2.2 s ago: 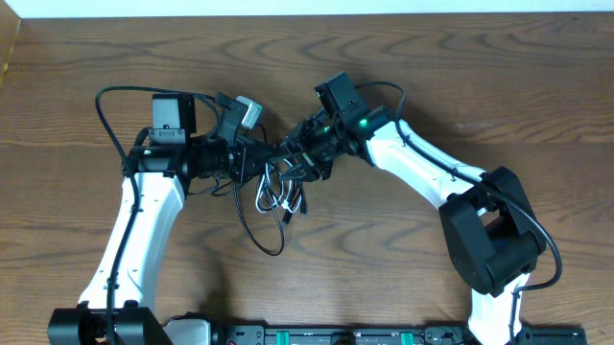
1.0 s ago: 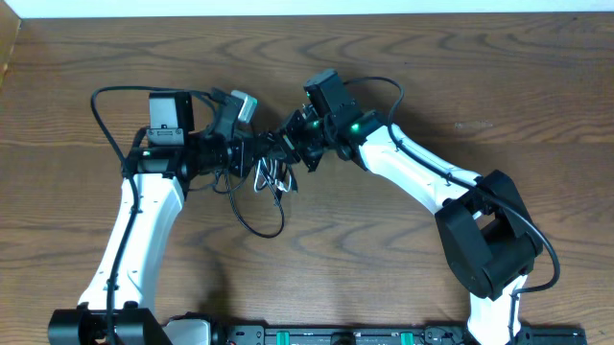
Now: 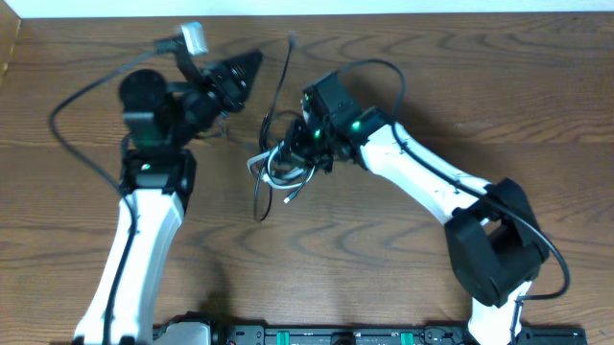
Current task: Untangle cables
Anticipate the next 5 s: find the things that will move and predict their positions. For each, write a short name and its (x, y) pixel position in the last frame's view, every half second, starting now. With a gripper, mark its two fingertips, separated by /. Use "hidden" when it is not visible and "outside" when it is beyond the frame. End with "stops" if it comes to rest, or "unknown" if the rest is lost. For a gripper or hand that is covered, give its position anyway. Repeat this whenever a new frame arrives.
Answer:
black cable: (277, 153) (279, 179) (282, 174) (282, 174) (283, 168) (291, 133) (310, 93) (327, 116) (343, 140) (340, 153) (321, 159)
white cable: (280, 170) (287, 195) (286, 187) (286, 187) (286, 181) (294, 143) (315, 101) (328, 125) (342, 149) (331, 162) (316, 168)
robot's left gripper: (257, 50)/(258, 49) (214, 68)/(215, 67) (229, 122)/(230, 121) (236, 134)/(237, 133) (237, 134)/(238, 133) (237, 134)/(238, 133) (237, 134)/(238, 133) (241, 132)/(242, 131) (243, 131)/(244, 131) (248, 132)/(249, 132) (254, 133)/(255, 132)
robot's right gripper: (280, 162)/(280, 162) (291, 166)/(291, 166) (313, 138)/(313, 138) (323, 124)/(339, 125) (305, 135)/(326, 132) (331, 104)/(331, 104) (334, 46)/(334, 46) (341, 74)/(341, 74) (364, 131)/(364, 131) (350, 156)/(350, 156) (328, 151)/(328, 151)

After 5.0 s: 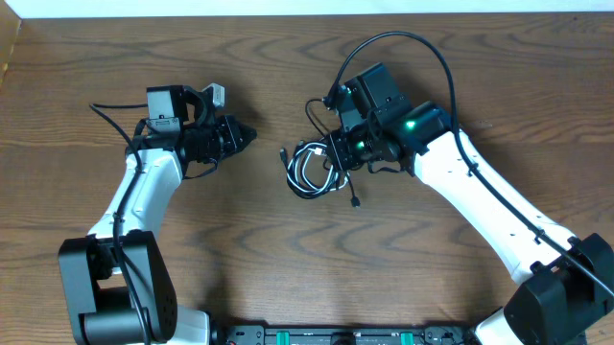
black cable: (321, 159) (314, 162) (315, 167) (323, 161) (323, 161) (323, 161) (323, 161) (324, 161) (324, 160) (324, 157) (338, 150)
white cable: (316, 168) (308, 170) (308, 172) (312, 170) (313, 170) (313, 170) (313, 170) (313, 170) (313, 170) (314, 167) (332, 161)
robot's left gripper: (254, 133)/(255, 132) (253, 133)/(255, 132) (251, 133)/(253, 132) (253, 143)/(255, 142) (289, 144)/(291, 144) (293, 150)/(295, 150) (295, 160)/(297, 160) stops
robot's right gripper: (328, 151)/(328, 151) (313, 157)/(313, 157) (275, 158)/(308, 161) (347, 142)/(380, 141) (366, 142)/(374, 140) (349, 157)/(355, 153) (341, 158)/(345, 155) (339, 165)/(344, 161) (340, 159)/(345, 155) (346, 155)/(351, 151) (368, 148)/(375, 144)

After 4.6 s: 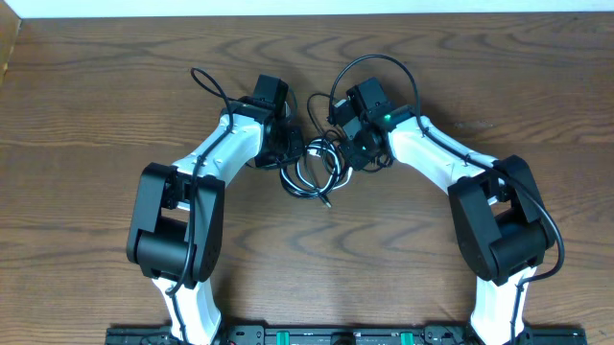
black cable: (324, 156) (342, 149) (355, 150) (369, 151) (367, 153) stops
white cable: (315, 167) (337, 160) (348, 161) (360, 162) (356, 165) (355, 167) (352, 168) (348, 168) stops
robot's left gripper: (296, 159)/(298, 158) (296, 159)/(298, 158) (296, 160)/(297, 160) (331, 131)/(350, 130) (350, 145)/(371, 144) (357, 166)/(360, 166) (358, 164)/(360, 164) (359, 163)/(360, 164) (350, 154)/(351, 154) (357, 155)/(358, 155) (358, 155)/(359, 155)
robot's right gripper: (348, 153)/(353, 149) (379, 147)/(386, 143) (416, 144)/(423, 141) (391, 150)/(398, 147) (383, 153)/(392, 150) (384, 154)/(389, 153) (381, 154)/(386, 152) (375, 151)/(378, 150) (377, 143)/(380, 145) (387, 148)/(394, 149) (379, 158)/(385, 159)

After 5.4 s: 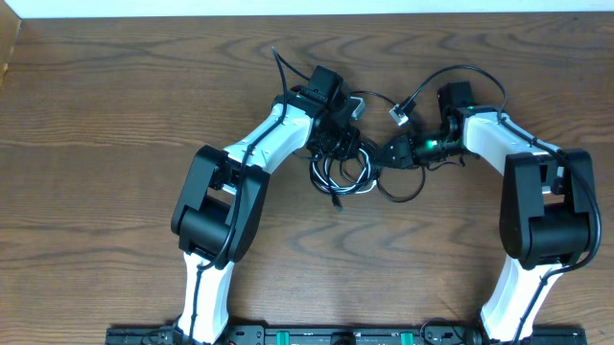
black cable: (360, 158) (358, 157) (357, 157) (355, 158) (356, 160) (360, 158) (367, 151) (365, 140) (369, 146) stops
white cable: (343, 169) (342, 169) (341, 169) (339, 169) (341, 171) (345, 170) (358, 159) stops
robot's left gripper: (357, 155)/(359, 155) (352, 154)/(353, 154) (350, 154)/(351, 154) (350, 154)/(351, 154) (350, 154)/(351, 154) (346, 152)/(347, 152) (353, 153)/(355, 153) (347, 147)/(349, 148) (339, 147)/(341, 147) stops
robot's right gripper: (370, 160)/(374, 161) (367, 171)/(370, 172) (367, 180)/(371, 181) (360, 190)/(363, 190) (363, 198)/(363, 198) (366, 198)/(366, 198) (373, 168)/(373, 168) (377, 135)/(377, 135) (379, 104)/(380, 102) (397, 153)/(410, 142) (396, 173)/(411, 162)

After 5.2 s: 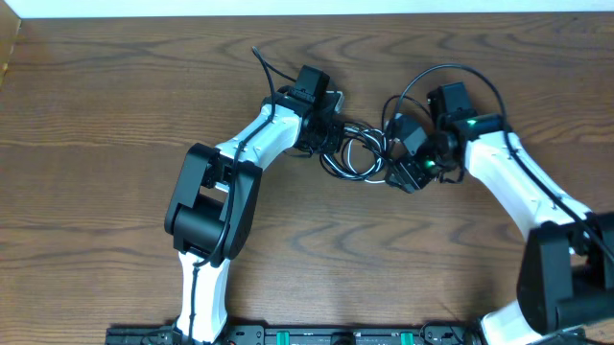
robot's right gripper: (386, 179)/(404, 164) (384, 170)/(397, 157) (386, 167)/(386, 167) (381, 153)/(381, 153) (382, 133)/(382, 133) (410, 125)/(410, 125) (406, 147)/(406, 147) (397, 158)/(397, 158) (386, 140)/(414, 133) (366, 144)/(402, 146) (343, 153)/(362, 158)

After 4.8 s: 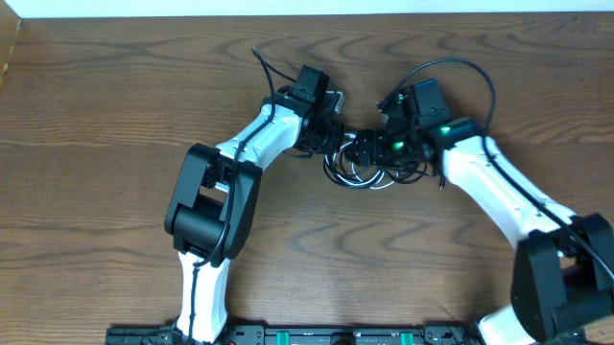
black cable: (374, 153) (374, 153) (363, 136) (358, 137) (363, 145) (374, 140) (381, 147) (391, 158) (393, 160) (390, 161) (382, 166)
white cable: (360, 162) (360, 162) (352, 151) (348, 152) (345, 159) stops
robot's left gripper: (339, 147)/(340, 147) (339, 147)/(340, 147) (343, 133)/(345, 133) (331, 140)/(333, 140) (318, 142)/(320, 142) (319, 142)/(321, 142) (327, 141)/(328, 140) (381, 115)/(382, 115) (392, 110)/(393, 110) (401, 111)/(402, 110) (375, 110)/(377, 109)
robot's right gripper: (347, 154)/(373, 159) (347, 145)/(347, 145) (345, 126)/(345, 126) (378, 139)/(378, 139) (424, 128)/(424, 128) (488, 97)/(488, 97) (528, 114)/(528, 114) (491, 115)/(503, 117) (421, 121)/(434, 113) (374, 142)/(386, 130) (391, 142)/(407, 131)

